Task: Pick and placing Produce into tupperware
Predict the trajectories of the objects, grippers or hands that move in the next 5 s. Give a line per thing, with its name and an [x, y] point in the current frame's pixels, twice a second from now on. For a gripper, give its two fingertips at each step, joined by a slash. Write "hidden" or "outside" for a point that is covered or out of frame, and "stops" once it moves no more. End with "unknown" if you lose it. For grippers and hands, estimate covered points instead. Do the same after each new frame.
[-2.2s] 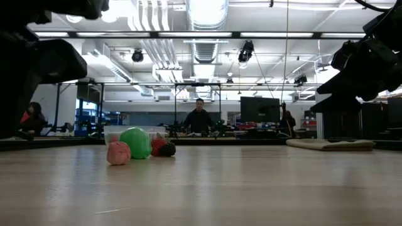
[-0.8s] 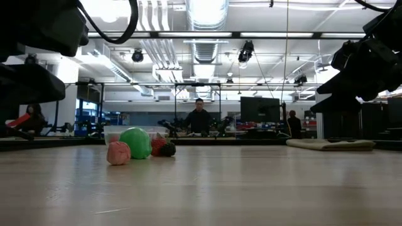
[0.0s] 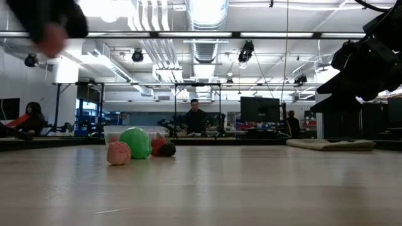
salmon-red round fruit: [52, 40] [84, 76] [116, 112] hidden hidden hidden hidden hidden hidden hidden hidden
pink round fruit: [119, 153] [119, 153] [119, 153] [119, 153] [119, 153] [119, 153] [119, 153] [119, 153] [120, 151] [121, 146] [134, 90]
robot's left gripper: [51, 52]/[43, 42] [126, 77]/[131, 75] [119, 114]/[124, 113] [117, 131]/[127, 131] [141, 91]/[144, 83] [122, 93]/[105, 87] [136, 113]/[118, 109] [121, 144]/[100, 148] [122, 148]/[112, 153] [123, 142]/[116, 145] [133, 84]/[133, 82]

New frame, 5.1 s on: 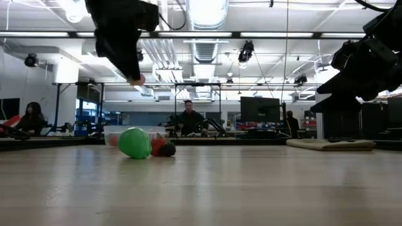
pink round fruit: [136, 78] [129, 97] [125, 109] hidden [157, 139] stops
robot's left gripper: [135, 79]/[137, 78] [126, 90]/[130, 90] [124, 121]/[129, 121] [127, 132]/[134, 133] [133, 107]/[144, 104] [154, 74]/[152, 68] [147, 97]/[137, 95] [143, 112]/[133, 111] [150, 108]/[144, 107] [158, 104]/[156, 102] [168, 79]/[167, 72]

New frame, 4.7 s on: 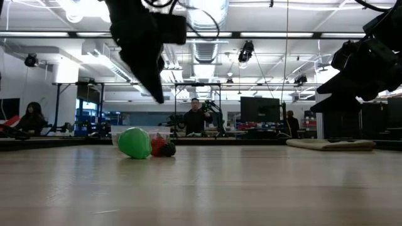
green fruit: [135, 143] [135, 143] [135, 143] [135, 142] [139, 142] [148, 142] [148, 142] [148, 141] [161, 108] [138, 95] [142, 114]
robot's left gripper: [160, 100]/[158, 97] [159, 85]/[151, 77] [148, 108]/[134, 105] [139, 125]/[129, 122] [139, 136]/[130, 137] [143, 143]/[135, 147] [149, 142]/[144, 146] [150, 142]/[146, 145] [161, 110]/[160, 111] [134, 86]/[141, 87] [139, 114]/[145, 114]

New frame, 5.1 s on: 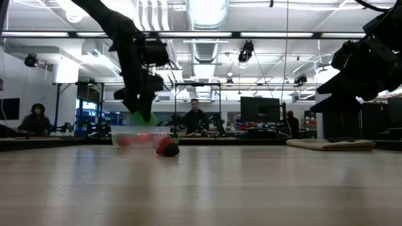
green fruit: [144, 119] [140, 131] [141, 137] stops
robot's left gripper: [140, 119]/[146, 119] [136, 124]/[142, 125] [137, 116]/[144, 117] [146, 86]/[153, 81] [158, 75]/[155, 68] [168, 89]/[159, 83] [169, 108]/[160, 105] [156, 130]/[163, 128] [153, 132]/[169, 127] [151, 134]/[166, 131] [149, 142]/[164, 139]

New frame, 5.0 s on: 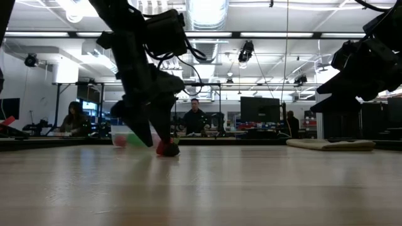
red strawberry: [166, 146] [166, 146] [164, 146] [169, 136] [171, 100] [141, 107] hidden hidden hidden hidden hidden
robot's left gripper: [149, 142]/[164, 139] [153, 151]/[168, 149] [154, 151]/[165, 150] [164, 139]/[170, 137] [168, 106]/[175, 103] [135, 111]/[144, 110] [157, 107]/[166, 100] [154, 99]/[158, 91] [164, 127]/[176, 121] [157, 143]/[170, 143] [170, 139]/[179, 141]

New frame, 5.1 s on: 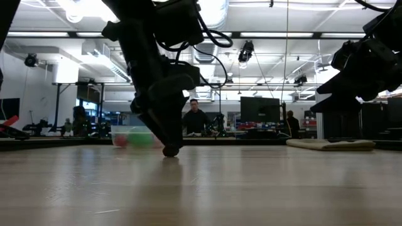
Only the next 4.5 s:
dark berry: [171, 149] [171, 149] [171, 149] [171, 149] [175, 106] [149, 106] hidden hidden hidden hidden
robot's left gripper: [167, 142]/[176, 143] [164, 146]/[171, 146] [164, 153]/[172, 153] [166, 152]/[169, 153] [178, 113]/[181, 112] [151, 102]/[155, 101] [142, 117]/[151, 116] [175, 64]/[183, 55] [163, 4]/outside outside

